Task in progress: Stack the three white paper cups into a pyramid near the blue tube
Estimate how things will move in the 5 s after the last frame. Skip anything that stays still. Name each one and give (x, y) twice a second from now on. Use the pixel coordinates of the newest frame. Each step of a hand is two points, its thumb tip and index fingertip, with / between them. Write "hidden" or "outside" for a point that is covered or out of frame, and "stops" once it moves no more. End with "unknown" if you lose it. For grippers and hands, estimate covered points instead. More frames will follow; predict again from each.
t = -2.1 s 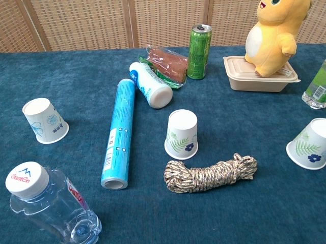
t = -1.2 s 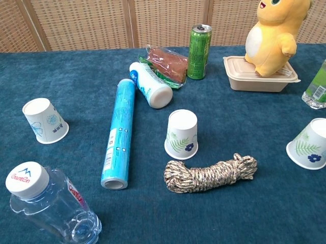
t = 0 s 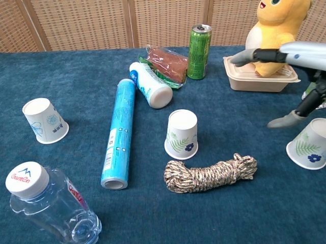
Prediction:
white paper cup with green fern print: (181, 135) (181, 135) (181, 135) (183, 137) (174, 129) (162, 121) (156, 122) (149, 128) (148, 131) stops
right robot hand: (268, 125)/(231, 61) (223, 136)/(186, 77) (195, 146)/(166, 102) (185, 142)/(171, 116) (173, 133)/(162, 108) (158, 125)/(150, 101) (151, 125)/(145, 101) (143, 131)/(138, 107) (147, 134)/(131, 88) (161, 122)/(138, 73) (208, 111)/(177, 63)

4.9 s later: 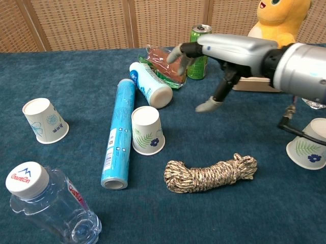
white paper cup with green fern print: (312, 144) (312, 144) (312, 144) (312, 144) (313, 146) (312, 144) (312, 144) (312, 144) (310, 143) (300, 136) (244, 125)
right robot hand: (197, 110)/(168, 61) (253, 115)/(213, 69) (288, 126)/(247, 76) (319, 132)/(274, 80) (325, 142)/(285, 90) (325, 133)/(280, 76) (325, 146)/(285, 91) (325, 157)/(292, 106) (325, 150)/(301, 120) (315, 141)/(292, 116) (258, 129)/(239, 103)

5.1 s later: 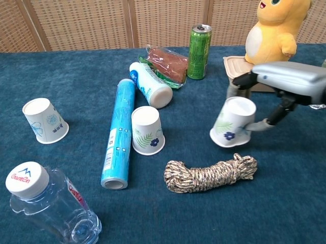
white paper cup with green fern print: (233, 123) (201, 123) (181, 128) (184, 126) (187, 127) stops
right robot hand: (246, 127)/(228, 100) (210, 128)/(197, 101) (190, 133)/(178, 105) (192, 130)/(181, 104) (198, 132)/(180, 100) (213, 119)/(189, 78) (260, 91)/(239, 41) outside outside outside outside

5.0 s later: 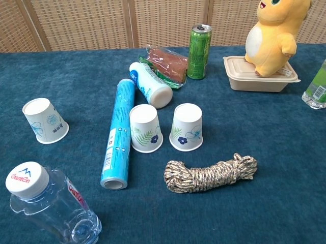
white paper cup with blue flower print: (45, 121) (45, 121) (45, 121) (45, 121) (45, 122) (46, 122) (50, 111) (72, 89) (116, 76) (143, 77) (164, 86)
left robot hand: outside (0, 125)/(26, 72) (23, 132)/(52, 79) (32, 134)/(55, 91) (36, 133)/(53, 103) (37, 127)/(51, 102) (40, 114)/(54, 90) (60, 93)/(76, 65) (101, 81)/(122, 50) (129, 82)/(150, 51) (152, 90)/(171, 60)

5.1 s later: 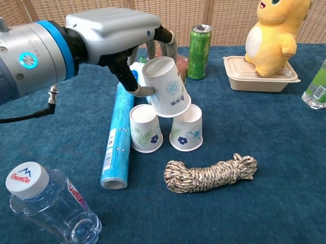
white paper cup with blue flower print: (167, 87) (168, 92) (169, 90) (167, 91) (167, 94) (169, 95) stops
left robot hand: (155, 91)/(174, 61) (158, 95)/(176, 66) (158, 94)/(176, 64) (157, 94)/(174, 64) (153, 96)/(174, 61) (148, 95)/(176, 51) (105, 74)/(133, 22) (45, 31)/(69, 5) outside outside outside

